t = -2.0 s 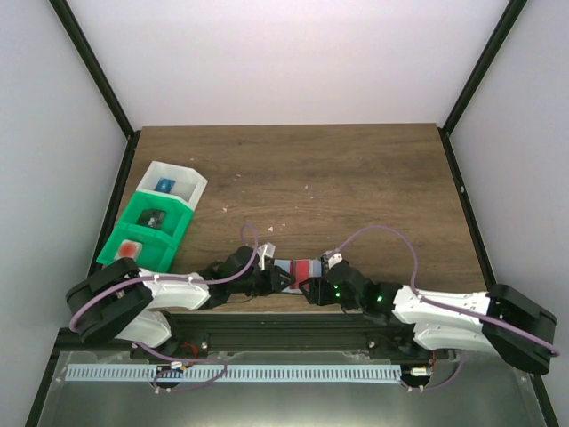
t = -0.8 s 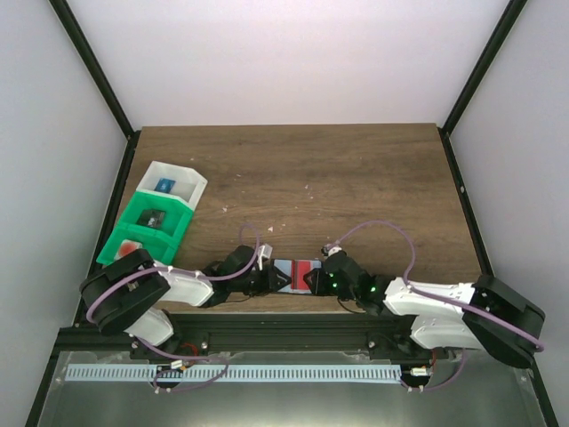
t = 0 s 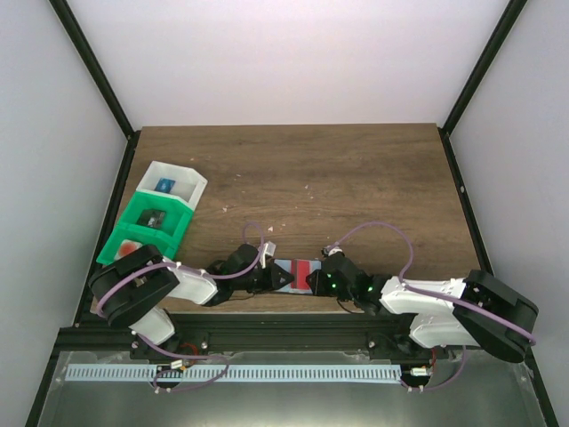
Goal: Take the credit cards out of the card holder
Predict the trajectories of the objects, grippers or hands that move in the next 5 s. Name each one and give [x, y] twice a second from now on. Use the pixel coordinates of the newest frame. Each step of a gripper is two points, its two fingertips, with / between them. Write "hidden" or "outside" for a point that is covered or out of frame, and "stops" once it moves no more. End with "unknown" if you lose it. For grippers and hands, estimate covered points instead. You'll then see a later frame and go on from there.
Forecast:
red and white credit card: [301, 275] [301, 275] [301, 275] [299, 275] [292, 274] [272, 262] [272, 256] [279, 262] [284, 266] [284, 263] [275, 262]
robot's left gripper: [291, 280]/[294, 279] [291, 281]/[295, 279] [294, 282]/[295, 281] [291, 282]/[291, 282] [287, 282]/[287, 282] [266, 270]/[266, 270] [263, 262]/[263, 262] [273, 272]/[273, 272] [276, 275]/[276, 275] [274, 274]/[276, 269] [248, 231]/[257, 231]
robot's right gripper: [307, 279]/[312, 280] [308, 279]/[312, 280] [308, 279]/[312, 280] [308, 280]/[312, 280] [308, 280]/[312, 280] [309, 278]/[314, 277] [298, 267]/[305, 254] [289, 295]/[291, 271] [290, 292]/[290, 268] [288, 274]/[288, 274] [282, 259]/[282, 259]

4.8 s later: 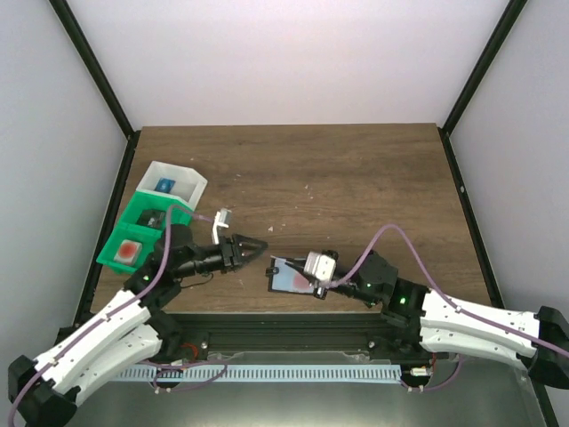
red and white credit card: [281, 259] [266, 266] [250, 263] [235, 249] [233, 226] [238, 217] [217, 207] [184, 196] [155, 216] hidden [130, 251]
robot's left gripper: [264, 251]/[269, 247] [244, 235]/[255, 238] [244, 239]/[252, 246] [174, 190]/[195, 191] [209, 229]/[225, 224] [228, 234]/[233, 225] [223, 224]/[223, 224] [179, 203]/[179, 203] [147, 216]/[147, 216] [131, 234]/[131, 234] [126, 237]/[126, 237]
robot's right gripper: [286, 263]/[286, 263] [273, 261]/[273, 261] [265, 256]/[265, 256] [216, 244]/[216, 244] [241, 219]/[241, 219] [254, 213]/[254, 213] [251, 217]/[251, 220] [284, 222]/[283, 225] [309, 225]/[309, 226] [307, 234]/[310, 234] [307, 241]/[313, 243]

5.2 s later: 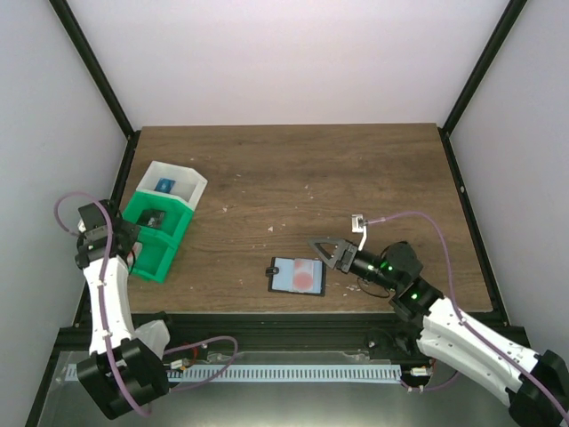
robot's left gripper: [125, 236]/[125, 236] [124, 243]/[124, 243] [129, 242]/[129, 242] [124, 248]/[124, 247] [107, 261]/[117, 234] [121, 240]/[123, 234] [129, 244]/[129, 244] [123, 249]/[123, 248] [136, 222]/[148, 208] [208, 225]/[215, 222] [260, 266]/[266, 265]
robot's right gripper: [310, 241]/[315, 243] [309, 240]/[316, 243] [310, 238]/[318, 242] [313, 237]/[320, 241] [316, 239]/[325, 244] [310, 245]/[324, 252] [312, 245]/[325, 251] [312, 245]/[326, 251] [309, 255]/[326, 257] [313, 269]/[318, 270] [311, 276]/[319, 277]

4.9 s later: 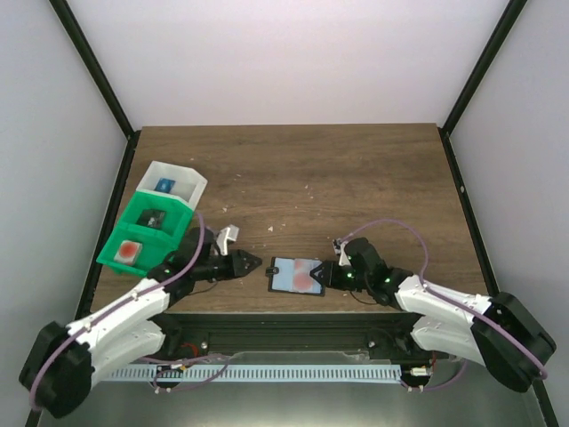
robot's left gripper: [256, 264]/[262, 263] [263, 274]/[269, 272] [264, 279]/[270, 278] [266, 284]/[269, 283] [269, 285]/[271, 284] [270, 286]/[272, 285] [267, 286]/[271, 285] [263, 268]/[268, 266] [280, 270]/[285, 268] [290, 275]/[295, 273] [291, 276]/[297, 274]
robot's right gripper: [311, 274]/[318, 276] [309, 277]/[317, 280] [308, 269]/[316, 272] [304, 272]/[314, 276] [298, 271]/[309, 274] [294, 266]/[305, 270] [277, 273]/[288, 277] [277, 271]/[287, 272] [304, 265]/[309, 266] [310, 274]/[315, 275] [311, 276]/[315, 276]

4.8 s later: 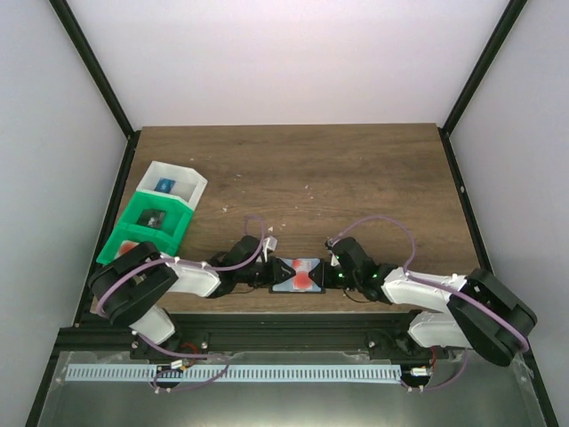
red and white credit card: [303, 275] [303, 275] [303, 275] [303, 275] [292, 275] [286, 267] [281, 259] [279, 262] [281, 273] [282, 285] [277, 275]
robot's left gripper: [290, 276]/[296, 274] [294, 275]/[298, 273] [297, 275]/[297, 275] [295, 276]/[295, 276] [285, 275]/[285, 275] [273, 267]/[273, 267] [270, 259]/[270, 259] [274, 260]/[274, 259] [261, 266]/[266, 264] [266, 284]/[269, 285] [269, 282]/[269, 282]
robot's right gripper: [310, 275]/[315, 276] [311, 276]/[315, 277] [311, 276]/[315, 277] [311, 277]/[315, 277] [311, 277]/[315, 277] [307, 276]/[314, 277] [293, 269]/[301, 274] [287, 267]/[287, 268] [290, 285]/[290, 285] [293, 299]/[293, 299] [292, 298]/[292, 296]

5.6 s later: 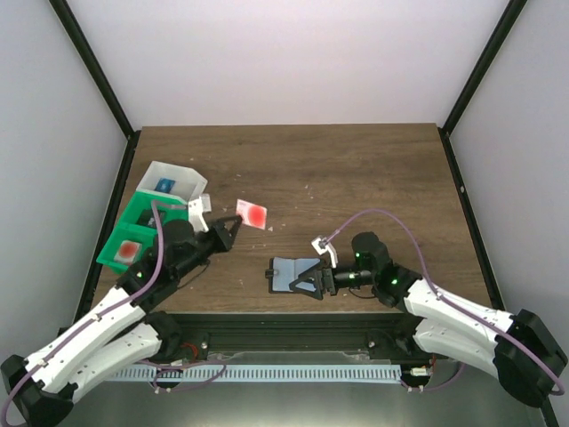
red and white credit card: [252, 214] [201, 205] hidden hidden hidden hidden hidden hidden hidden hidden hidden
robot's left gripper: [242, 219]/[242, 219] [188, 198]/[188, 198] [146, 216]/[146, 216] [133, 235]/[133, 235] [132, 240]/[132, 240] [130, 238]/[130, 238] [128, 240]/[128, 240] [132, 244]/[132, 244] [131, 250]/[131, 248] [126, 257]/[127, 253] [118, 261]/[125, 240]

